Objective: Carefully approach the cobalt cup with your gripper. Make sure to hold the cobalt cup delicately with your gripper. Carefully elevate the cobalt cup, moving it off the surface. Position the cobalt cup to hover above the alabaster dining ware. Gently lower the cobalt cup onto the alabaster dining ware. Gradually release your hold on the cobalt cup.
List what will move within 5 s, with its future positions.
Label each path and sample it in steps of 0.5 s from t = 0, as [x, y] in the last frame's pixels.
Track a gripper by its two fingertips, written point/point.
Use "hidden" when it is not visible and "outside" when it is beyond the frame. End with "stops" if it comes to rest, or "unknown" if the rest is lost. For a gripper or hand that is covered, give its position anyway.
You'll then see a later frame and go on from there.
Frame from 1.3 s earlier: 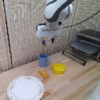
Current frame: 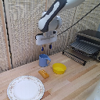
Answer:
blue cup: [44, 60] [44, 60] [44, 60] [44, 60] [44, 59] [44, 54] [43, 48] [38, 49] [31, 60] [25, 75] [23, 82]
gripper: [51, 48]/[43, 50] [50, 53]/[43, 55] [50, 56]/[43, 58] [50, 58]/[45, 60] [47, 59]/[47, 59] [47, 53]/[47, 53] [47, 46]/[47, 46] [43, 45]/[43, 45] [36, 56]/[36, 56] [29, 72]/[28, 73] [27, 79]/[26, 80]

